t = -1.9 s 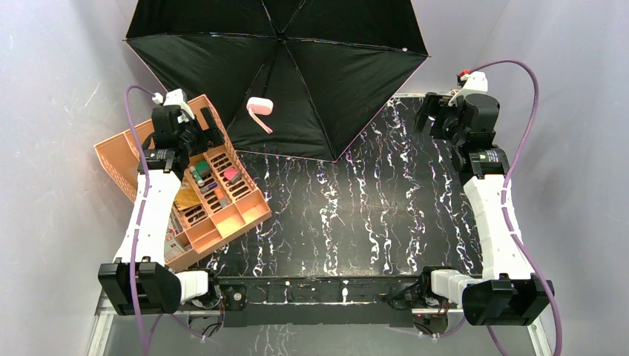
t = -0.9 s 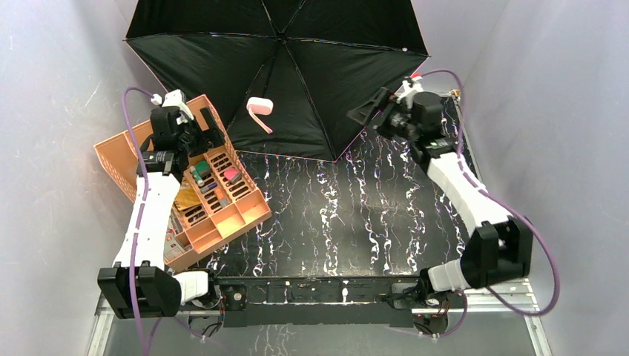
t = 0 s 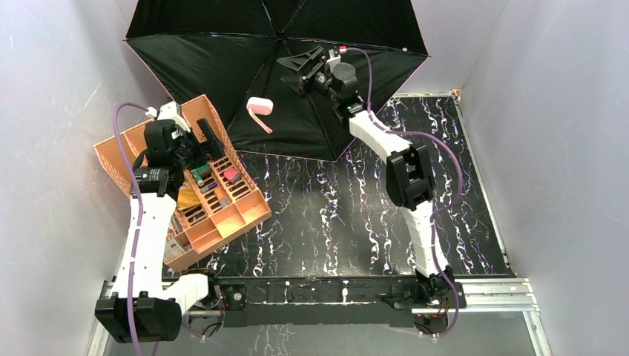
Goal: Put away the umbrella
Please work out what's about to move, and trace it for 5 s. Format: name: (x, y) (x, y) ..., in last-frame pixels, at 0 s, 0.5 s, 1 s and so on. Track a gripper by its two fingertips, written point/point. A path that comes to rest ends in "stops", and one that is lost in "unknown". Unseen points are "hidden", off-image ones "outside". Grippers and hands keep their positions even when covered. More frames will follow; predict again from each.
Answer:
pink and black umbrella: (279, 63) (279, 63) (279, 63) (280, 63) (284, 54) (293, 55) (304, 60) (312, 62) (321, 63) (330, 65) (355, 69)
robot's left gripper: (195, 155)/(221, 145) (196, 159)/(223, 149) (197, 160)/(223, 149) (197, 161)/(223, 151) (199, 150)/(225, 141) (210, 132)/(235, 126) (276, 136)/(295, 140) (298, 147)/(312, 148) (309, 143)/(317, 145) (323, 131)/(328, 134) (330, 130)/(330, 130)
robot's right gripper: (280, 58)/(283, 76) (273, 48)/(273, 65) (269, 53)/(269, 65) (265, 58)/(266, 63) (268, 49)/(269, 52) (282, 42)/(283, 43) (294, 92)/(295, 92) (300, 98)/(301, 99) (312, 93)/(312, 94) (316, 97)/(316, 97) (323, 102)/(323, 102)

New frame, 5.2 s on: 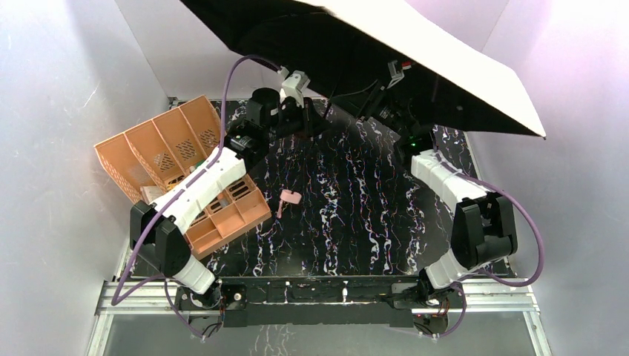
pink and black umbrella: (370, 71) (359, 88) (351, 103) (360, 107) (361, 110) (360, 97) (366, 90) (368, 92) (365, 95) (356, 100) (355, 101)
robot's left gripper: (328, 123)/(329, 123) (327, 135)/(328, 135) (335, 156)/(336, 156) (346, 162)/(346, 162) (341, 164)/(352, 170) (340, 150)/(355, 157) (351, 141)/(356, 144) (359, 140)/(360, 140) (351, 142)/(352, 143) stops
robot's right gripper: (333, 97)/(335, 97) (341, 114)/(346, 116) (347, 118)/(355, 121) (350, 115)/(358, 119) (344, 114)/(345, 114) (339, 113)/(339, 113) (340, 113)/(340, 113) (344, 110)/(343, 110) (351, 106)/(353, 108) (356, 92)/(360, 95) (352, 79)/(356, 81)

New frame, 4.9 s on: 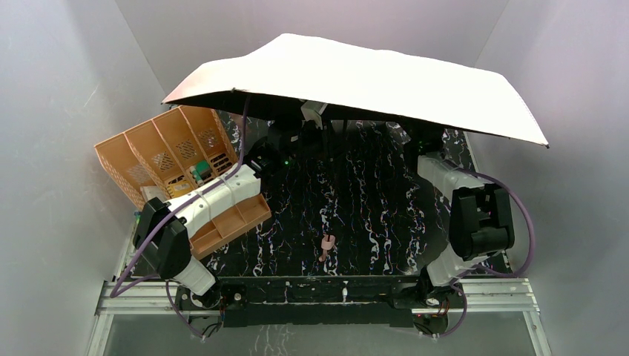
pink and black umbrella: (356, 100) (354, 102) (352, 104) (353, 111) (354, 118) (356, 125) (351, 118) (345, 113) (344, 109) (344, 108) (354, 125)
robot's left gripper: (350, 145)/(351, 146) (350, 145)/(351, 146) (350, 146)/(351, 147) (350, 146)/(351, 147) (348, 145)/(349, 145) (346, 150)/(347, 151) (346, 157)/(347, 157) (341, 147)/(343, 148) (340, 142)/(341, 143) (339, 138)/(340, 139) (336, 144)/(338, 145)
robot's right gripper: (355, 84)/(359, 88) (349, 76)/(353, 78) (339, 79)/(346, 79) (341, 72)/(348, 72) (341, 74)/(343, 74) (343, 86)/(345, 86) (347, 92)/(350, 92) (340, 84)/(346, 85) (338, 73)/(345, 74) (339, 68)/(340, 68) (338, 83)/(340, 84)

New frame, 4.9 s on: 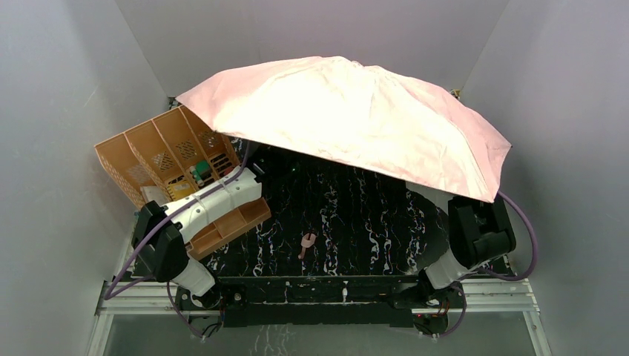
pink and black umbrella: (354, 126) (356, 122) (364, 99) (370, 88) (377, 88) (397, 95) (364, 117) (362, 118) (367, 114) (371, 113) (374, 112)
robot's left gripper: (336, 147)/(337, 148) (337, 153)/(339, 154) (318, 171)/(333, 178) (319, 192)/(334, 200) (331, 205)/(331, 205) (336, 210)/(336, 210) (344, 168)/(344, 168) (331, 159)/(350, 167) (330, 172)/(345, 178) (339, 175)/(341, 177) (334, 173)/(347, 179)
robot's right gripper: (339, 98)/(341, 98) (343, 109)/(345, 110) (360, 88)/(361, 91) (363, 85)/(364, 88) (364, 85)/(365, 88) (380, 108)/(382, 111) (339, 145)/(342, 148) (348, 133)/(350, 136) (349, 131)/(351, 134) (353, 130)/(355, 133) (355, 131)/(358, 134)

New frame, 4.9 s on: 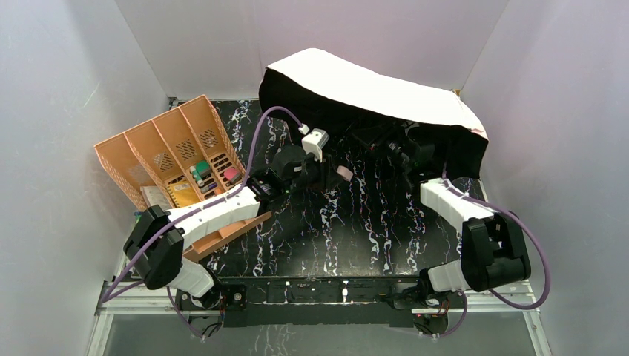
pink and black umbrella: (374, 112) (374, 112) (374, 114) (375, 114) (375, 116) (374, 136) (365, 103) (352, 100) (342, 131) (349, 139) (350, 143)
robot's left gripper: (337, 175)/(342, 177) (335, 174)/(351, 183) (341, 178)/(354, 186) (346, 175)/(355, 181) (347, 175)/(352, 178) (351, 167)/(356, 170) (343, 128)/(350, 130) (331, 141)/(339, 143) (328, 162)/(335, 164) (332, 165)/(338, 166) (325, 168)/(331, 169)
robot's right gripper: (354, 131)/(356, 134) (355, 132)/(357, 135) (354, 134)/(356, 137) (354, 134)/(356, 137) (353, 138)/(356, 141) (348, 156)/(351, 158) (339, 113)/(342, 117) (329, 126)/(330, 131) (326, 148)/(327, 153) (336, 150)/(339, 159) (349, 166)/(357, 179)

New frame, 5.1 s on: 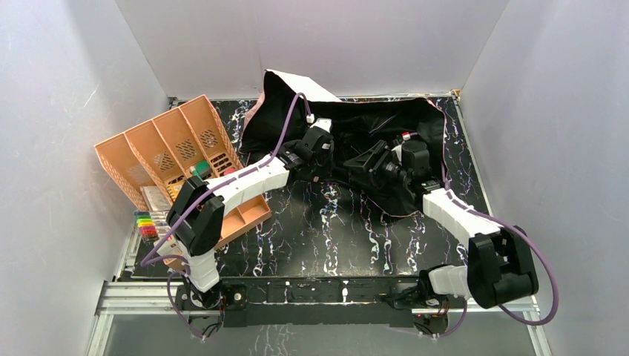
pink and black umbrella: (349, 144) (348, 151) (348, 162) (348, 163) (348, 163) (347, 172) (346, 177) (346, 177) (346, 177) (347, 177) (353, 177)
robot's left gripper: (324, 168)/(330, 168) (322, 175)/(334, 177) (309, 165)/(329, 172) (280, 117)/(304, 119) (268, 124)/(287, 124) (292, 150)/(307, 151) (318, 164)/(333, 166) (272, 121)/(288, 121) (273, 155)/(278, 155) (274, 158)/(278, 158) (288, 168)/(291, 168)
robot's right gripper: (346, 162)/(353, 175) (373, 172)/(388, 182) (380, 133)/(399, 134) (378, 127)/(402, 128) (383, 144)/(402, 146) (365, 163)/(379, 166) (347, 164)/(361, 167) (403, 137)/(416, 140) (429, 172)/(430, 173) (427, 185)/(427, 185) (413, 194)/(413, 194)

